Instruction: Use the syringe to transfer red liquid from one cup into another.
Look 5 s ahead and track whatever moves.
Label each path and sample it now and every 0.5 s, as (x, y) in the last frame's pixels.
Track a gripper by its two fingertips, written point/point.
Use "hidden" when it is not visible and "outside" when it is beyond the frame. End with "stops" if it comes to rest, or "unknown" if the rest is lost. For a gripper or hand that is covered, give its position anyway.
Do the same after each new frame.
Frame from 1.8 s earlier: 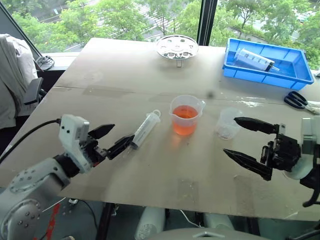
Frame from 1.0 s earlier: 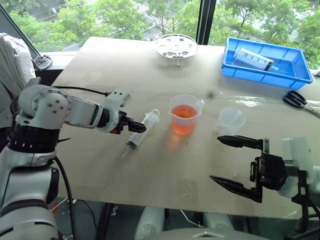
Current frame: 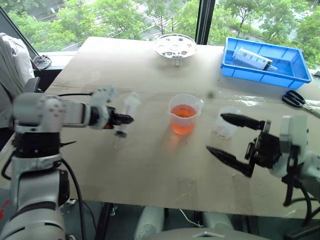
clear plastic syringe: (126, 117) (129, 64) (154, 39) (177, 56) (188, 77) (193, 80) (197, 77) (197, 77) (196, 75) (194, 76) (191, 81)
left gripper: (128, 116)/(134, 120) (133, 64)/(139, 66) (152, 44)/(165, 48) (172, 60)/(187, 67) (183, 78)/(195, 87) (187, 82)/(199, 90) (191, 80)/(204, 88) (190, 77)/(206, 90) (188, 74)/(205, 87) (189, 79)/(204, 88) (188, 86)/(201, 93)
right gripper: (220, 115)/(206, 146) (220, 90)/(204, 114) (227, 73)/(207, 92) (232, 66)/(210, 81) (230, 59)/(209, 72) (222, 53)/(202, 65) (211, 57)/(190, 69) (206, 60)/(187, 68) (203, 58)/(185, 67) (199, 60)/(183, 74) (197, 59)/(182, 75)

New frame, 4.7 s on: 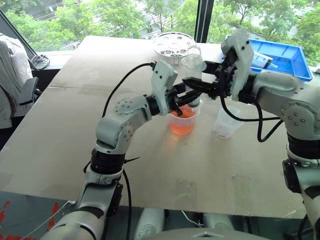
clear plastic syringe: (193, 77) (190, 83) (186, 89) (186, 89) (186, 89) (186, 88) (185, 86) (185, 85) (185, 83) (185, 83) (185, 86)
left gripper: (190, 83)/(203, 89) (186, 88)/(199, 95) (182, 92)/(194, 101) (182, 92)/(194, 101) (182, 92)/(194, 101) (182, 91)/(194, 100) (181, 89)/(193, 98) (181, 88)/(193, 97) (181, 86)/(193, 95) (181, 88)/(193, 97) (181, 91)/(193, 101)
right gripper: (198, 62)/(182, 79) (196, 57)/(182, 72) (194, 52)/(183, 65) (189, 58)/(186, 62) (194, 58)/(186, 68) (191, 59)/(186, 65) (190, 56)/(185, 62) (190, 54)/(186, 59) (190, 51)/(186, 56) (190, 49)/(186, 55) (190, 53)/(186, 58)

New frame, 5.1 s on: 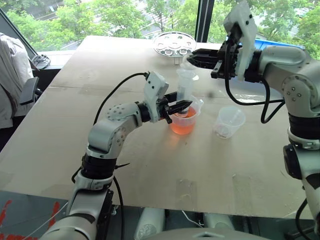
clear plastic syringe: (185, 86) (184, 87) (183, 88) (184, 87) (184, 85) (185, 83) (187, 82) (191, 75) (195, 67) (199, 59) (236, 56)
left gripper: (181, 92)/(193, 101) (179, 93)/(191, 103) (178, 94)/(190, 104) (178, 94)/(190, 104) (178, 93)/(190, 103) (178, 91)/(190, 101) (180, 91)/(192, 101) (184, 86)/(196, 95) (187, 78)/(200, 88) (190, 71)/(204, 81) (225, 68)/(240, 79)
right gripper: (190, 53)/(186, 59) (190, 54)/(187, 59) (190, 54)/(187, 60) (191, 53)/(187, 59) (191, 49)/(188, 55) (193, 47)/(190, 53) (195, 44)/(192, 51) (208, 35)/(201, 42) (228, 24)/(216, 30) (247, 13)/(230, 19) (283, 22)/(262, 33)

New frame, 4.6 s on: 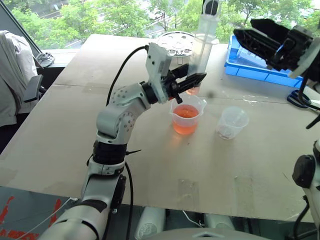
clear plastic syringe: (202, 50) (244, 57) (261, 65) (252, 76) (259, 84) (262, 82) (263, 82) (263, 82) (260, 83) (254, 86) (250, 90)
left gripper: (193, 64)/(207, 74) (233, 69)/(248, 80) (251, 74)/(266, 84) (243, 82)/(256, 93) (247, 91)/(257, 102) (249, 91)/(260, 101) (250, 91)/(261, 101) (250, 91)/(261, 101) (249, 91)/(260, 102) (246, 93)/(258, 104) (244, 94)/(256, 105)
right gripper: (250, 21)/(234, 31) (291, 23)/(269, 33) (302, 25)/(278, 39) (290, 28)/(272, 46) (301, 29)/(288, 48) (292, 32)/(280, 47) (287, 37)/(278, 49) (289, 44)/(281, 54) (283, 47)/(276, 54) (270, 53)/(264, 60) (263, 62)/(257, 69)

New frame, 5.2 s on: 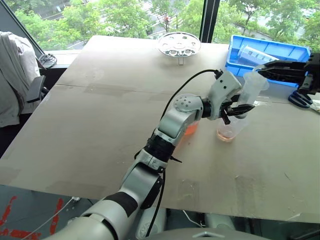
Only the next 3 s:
clear plastic syringe: (250, 91) (250, 73) (171, 13) (107, 121) (123, 123) (130, 124) (133, 125)
left gripper: (244, 95)/(255, 106) (246, 76)/(259, 87) (175, 14)/(186, 16) (111, 123)/(118, 128) (124, 126)/(131, 131) (117, 122)/(132, 128) (105, 125)/(125, 133)
right gripper: (263, 64)/(258, 71) (271, 60)/(261, 79) (287, 74)/(280, 89) (253, 109)/(248, 140) (245, 127)/(238, 160) (248, 134)/(240, 163) (255, 136)/(247, 164)

